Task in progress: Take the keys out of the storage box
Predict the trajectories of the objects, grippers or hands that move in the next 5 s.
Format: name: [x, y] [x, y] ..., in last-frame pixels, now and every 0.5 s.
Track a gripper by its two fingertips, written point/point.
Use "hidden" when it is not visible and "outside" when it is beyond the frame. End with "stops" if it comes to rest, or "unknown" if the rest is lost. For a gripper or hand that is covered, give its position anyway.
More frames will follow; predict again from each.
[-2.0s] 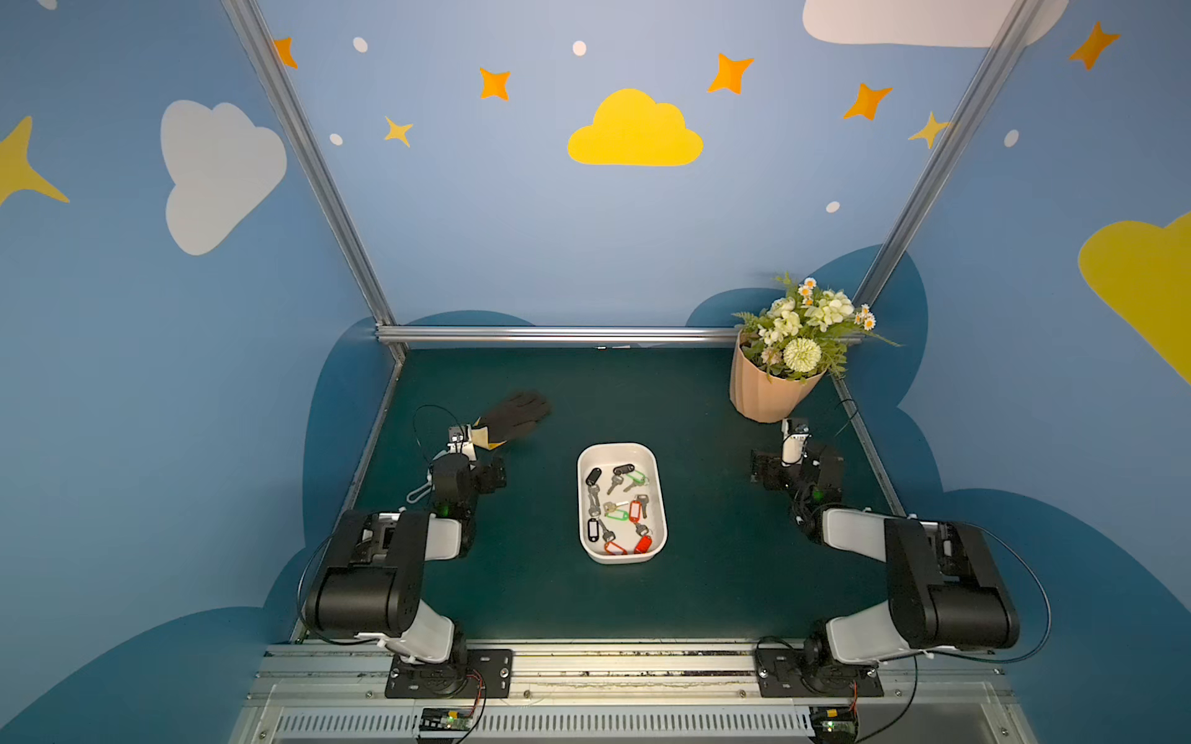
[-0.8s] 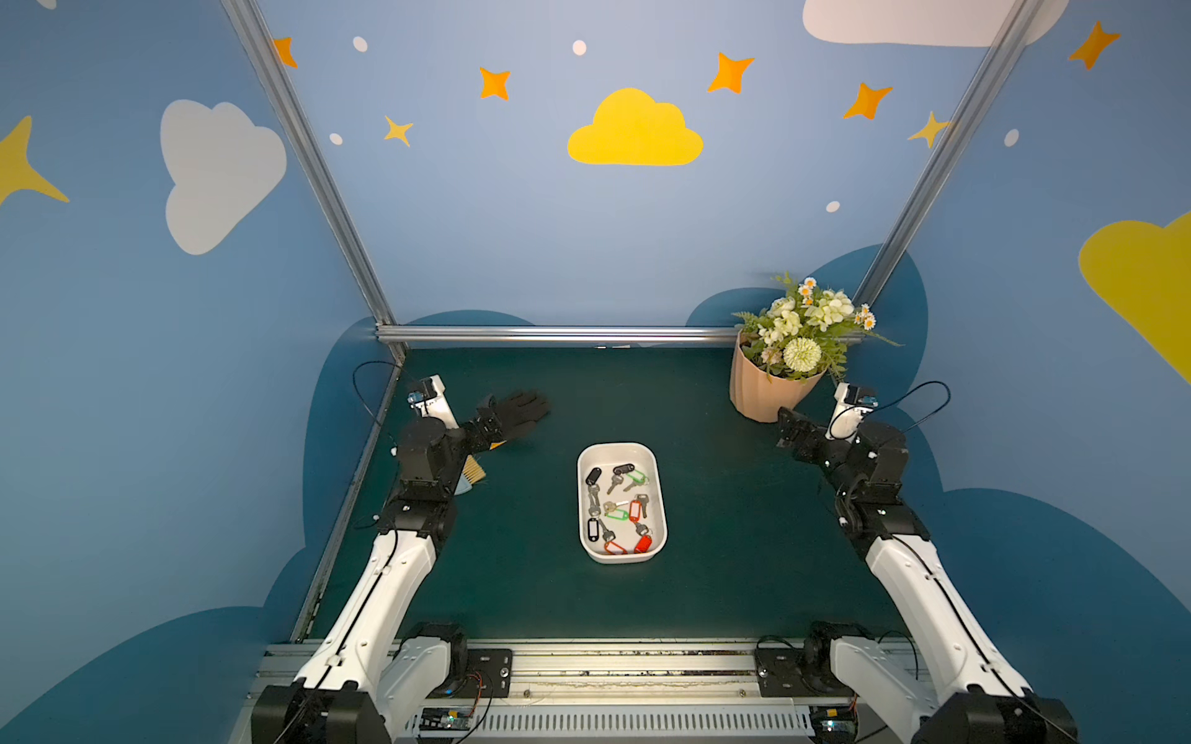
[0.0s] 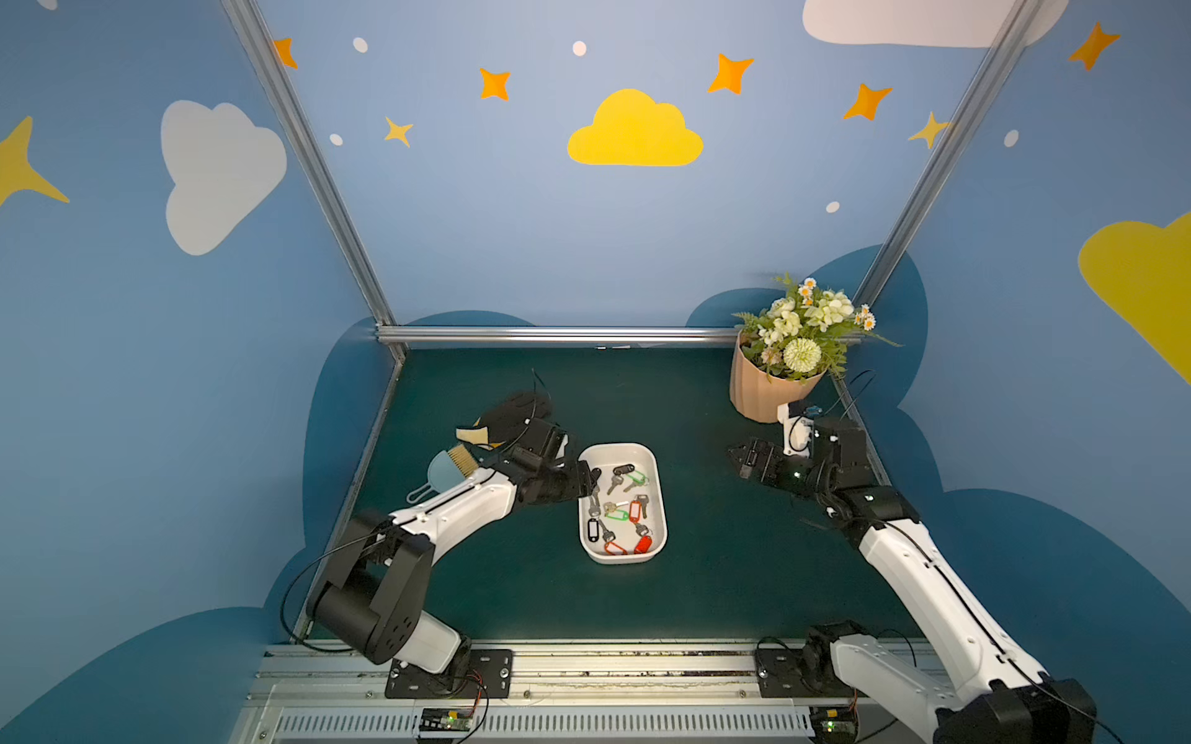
white storage box: [622, 502] [616, 500] [601, 483] [578, 473] stops
key with green tag: [614, 511] [614, 511] [591, 496] [569, 484] stops
key with black tag: [594, 485] [595, 484] [577, 465] [558, 458] [560, 454] [560, 454] [560, 454] hidden hidden hidden hidden
key with black tag: [620, 476] [623, 474] [605, 459] [586, 452] [588, 450] [588, 450] hidden hidden hidden hidden hidden
key with green tag: [633, 480] [636, 478] [613, 467] [591, 462] [593, 458] [594, 458] hidden hidden hidden hidden hidden
key with black-and-white tag: [594, 521] [594, 521] [572, 502] [552, 492] stops
key with red-and-white tag: [638, 508] [640, 506] [617, 497] [595, 488] stops
key with red tag: [642, 539] [642, 539] [619, 525] [599, 511] stops
key with red-and-white tag: [612, 543] [610, 543] [587, 526] [569, 512] stops
left gripper: [595, 472]/[590, 489] [586, 480]/[579, 489] [574, 460]/[565, 469] [554, 447]/[545, 456] [556, 445]/[547, 456] [530, 457]/[533, 475] [512, 472]/[517, 493] stops
right gripper: [731, 448]/[737, 472] [731, 448]/[739, 472] [731, 453]/[737, 476] [721, 456]/[728, 478] [689, 447]/[700, 471] [602, 441]/[618, 460] [574, 467]/[590, 479] [569, 476]/[583, 485] [565, 479]/[576, 487] stops

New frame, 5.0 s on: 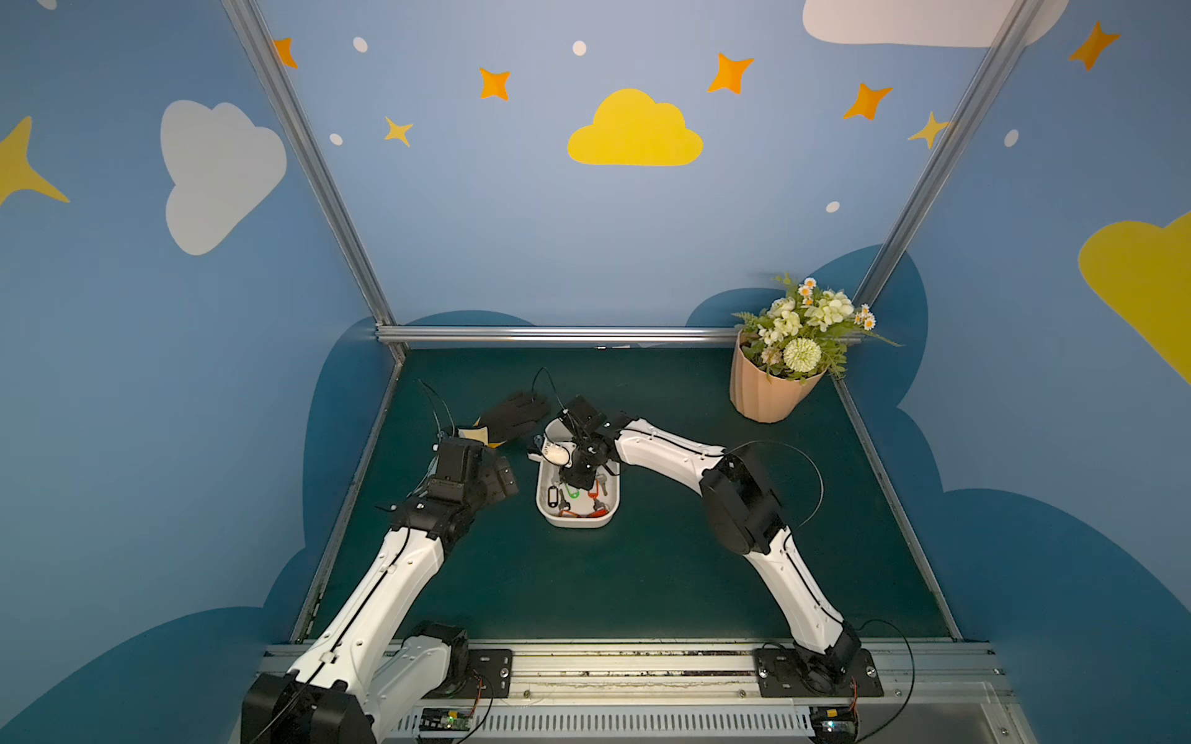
key with green tag: [571, 485] [573, 482] [616, 417] [646, 426] [652, 432] [652, 430] [653, 430] [653, 430] hidden hidden hidden
left gripper: [512, 471]/[517, 491] [512, 471]/[517, 491] [513, 471]/[519, 491] [514, 471]/[521, 491] [515, 471]/[523, 491] [519, 463]/[525, 483] [524, 454]/[529, 473] [536, 460]/[538, 476] [547, 475]/[544, 487] stops
right gripper: [564, 478]/[569, 482] [566, 473]/[571, 477] [616, 410]/[622, 413] [647, 419]/[652, 422] [648, 424]/[656, 428] [642, 415]/[655, 424] [633, 400]/[646, 412] [598, 415]/[611, 429] [564, 442]/[577, 456] [556, 453]/[568, 466] [555, 454]/[565, 465]

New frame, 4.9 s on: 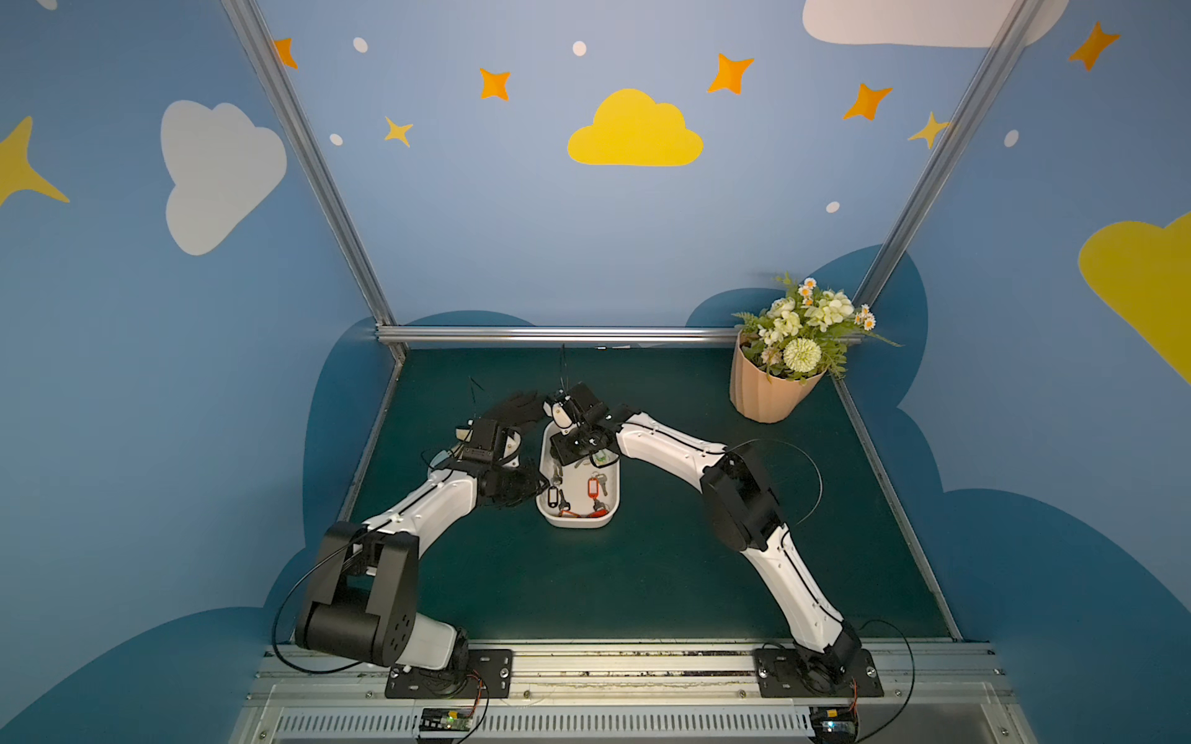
key with black tag: [560, 454] [559, 457] [558, 459] [563, 450] [622, 433] [667, 435] [686, 435] stops
left gripper: [549, 480]/[543, 491] [549, 480]/[543, 491] [549, 480]/[543, 491] [530, 462]/[531, 479] [510, 468]/[514, 485] [506, 471]/[511, 487] [507, 469]/[513, 487] [509, 468]/[515, 486] [515, 464]/[521, 482] [526, 458]/[530, 475] [539, 460]/[540, 476]
right gripper: [555, 454]/[566, 465] [555, 459]/[563, 466] [555, 463]/[561, 467] [561, 451]/[566, 455] [619, 432]/[624, 436] [664, 434]/[669, 438] [683, 434]/[688, 436] [681, 430]/[692, 433] [683, 421]/[696, 427] [683, 410]/[695, 423] [660, 411]/[671, 430]

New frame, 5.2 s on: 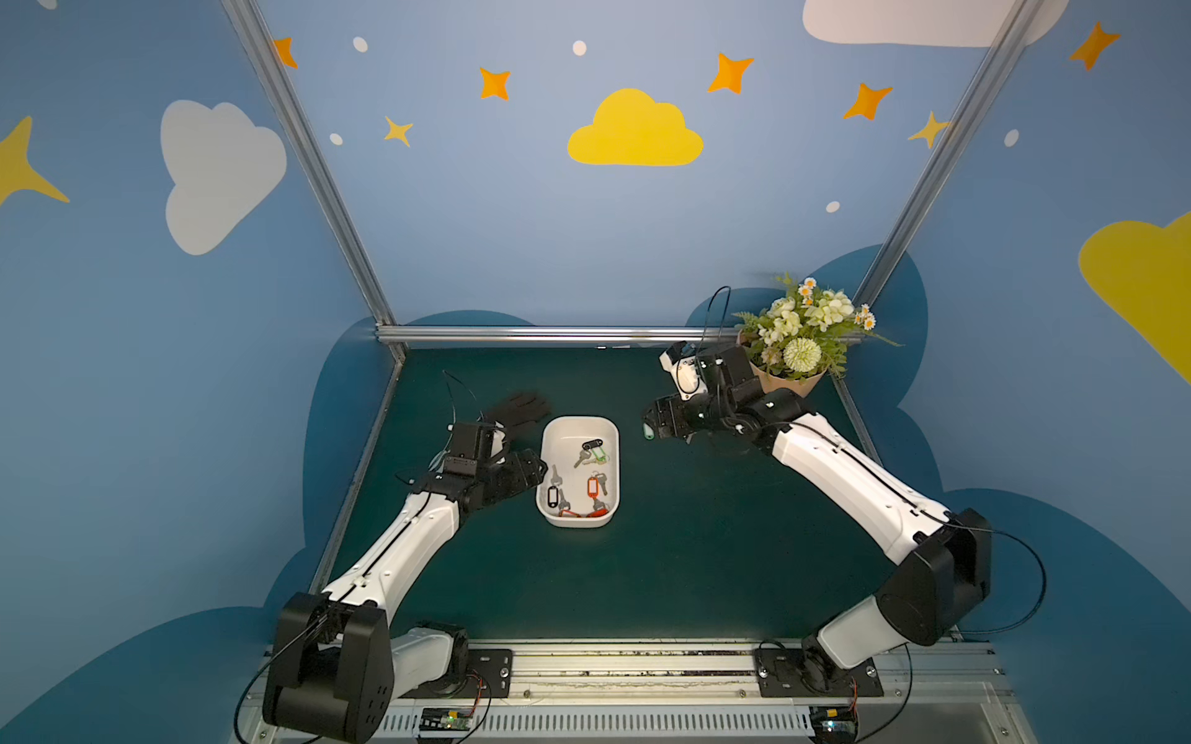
right gripper: [646, 413]/[657, 433] [596, 425]/[611, 442] [577, 446]/[592, 461] stops

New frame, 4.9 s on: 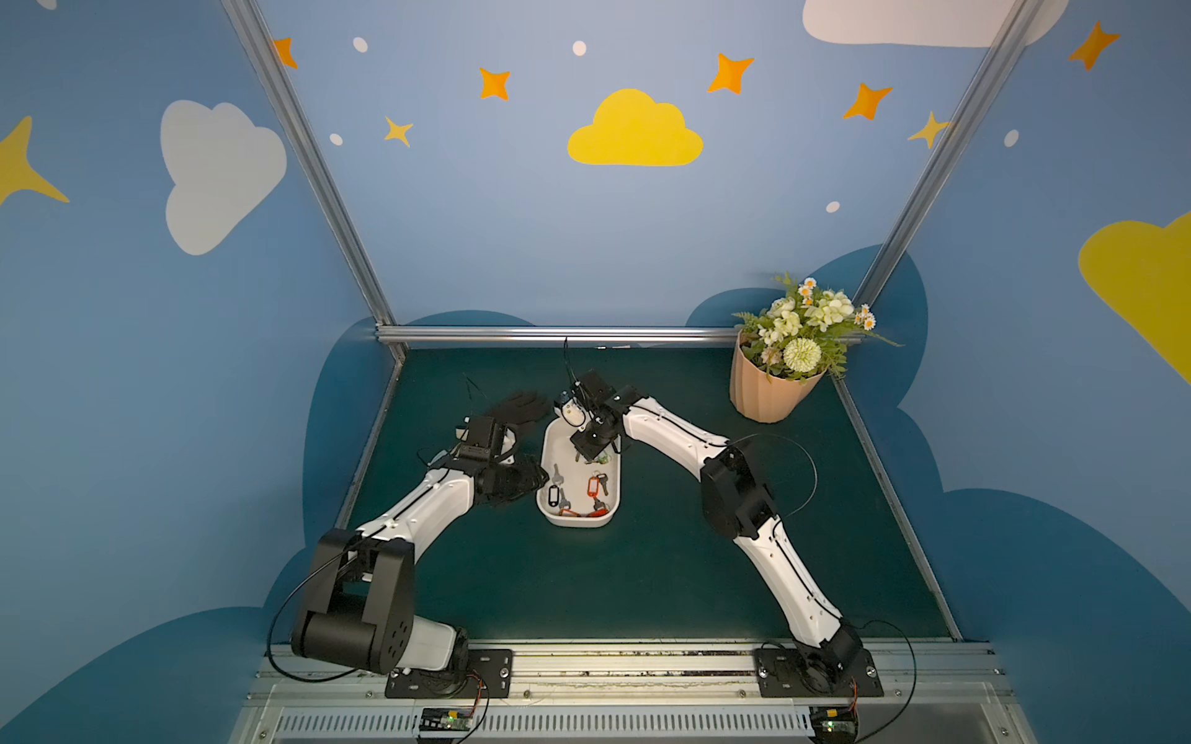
key with black tag: [584, 448] [584, 447] [584, 446] [584, 446] [584, 446] [584, 446] [584, 448] [583, 450] [582, 448] [617, 435] [662, 448]
right gripper: [577, 446]/[590, 459] [576, 444]/[591, 449] [575, 443]/[591, 445] [575, 444]/[591, 446] [575, 445]/[589, 447] [575, 446]/[587, 448] [573, 448]/[582, 450] [573, 450]/[581, 450] [574, 445]/[582, 445] [611, 431]/[618, 433] [657, 443]/[665, 444]

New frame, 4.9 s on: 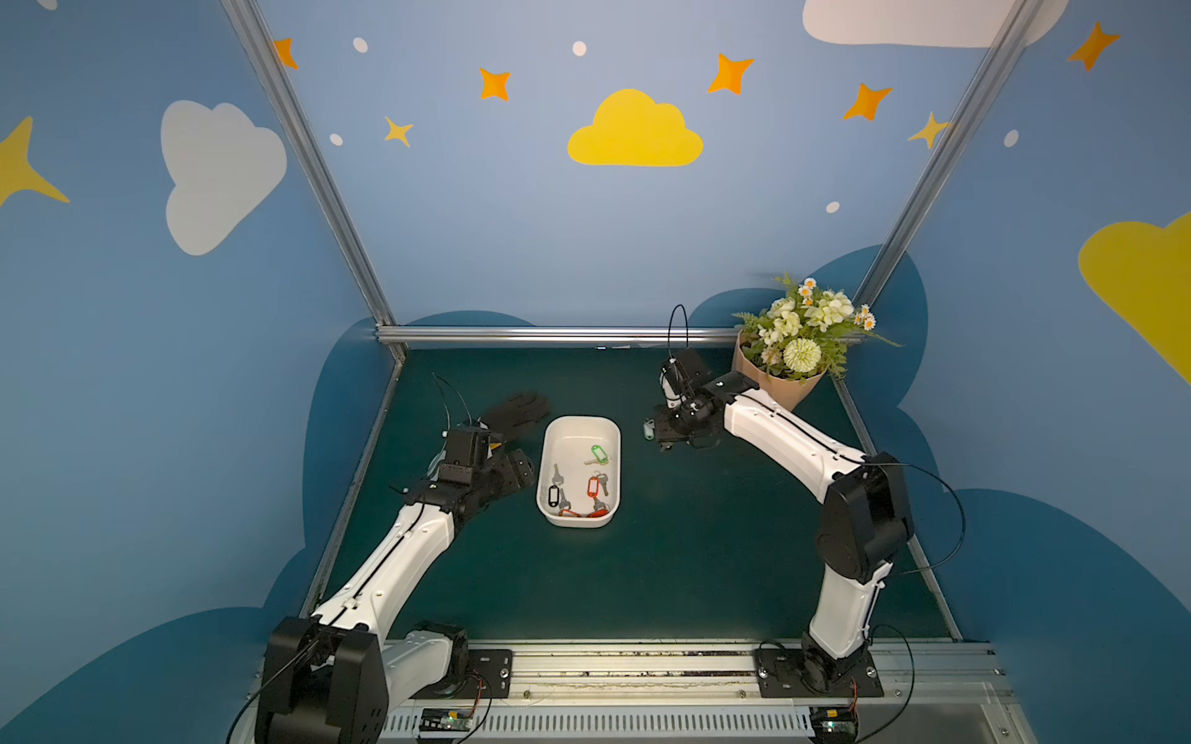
left gripper: [530, 463]/[534, 480] [530, 463]/[534, 480] [530, 463]/[534, 480] [530, 463]/[534, 479] [532, 460]/[535, 477] [540, 466]/[540, 481] [549, 472]/[545, 485] [555, 477]/[549, 489] stops
right gripper: [659, 439]/[666, 441] [653, 454]/[661, 454] [648, 454]/[657, 456] [648, 446]/[663, 453] [648, 423]/[659, 440] [621, 432]/[635, 450] [595, 441]/[610, 459] [578, 452]/[595, 470] [579, 465]/[597, 480] [580, 470]/[598, 482] [586, 474]/[601, 484]

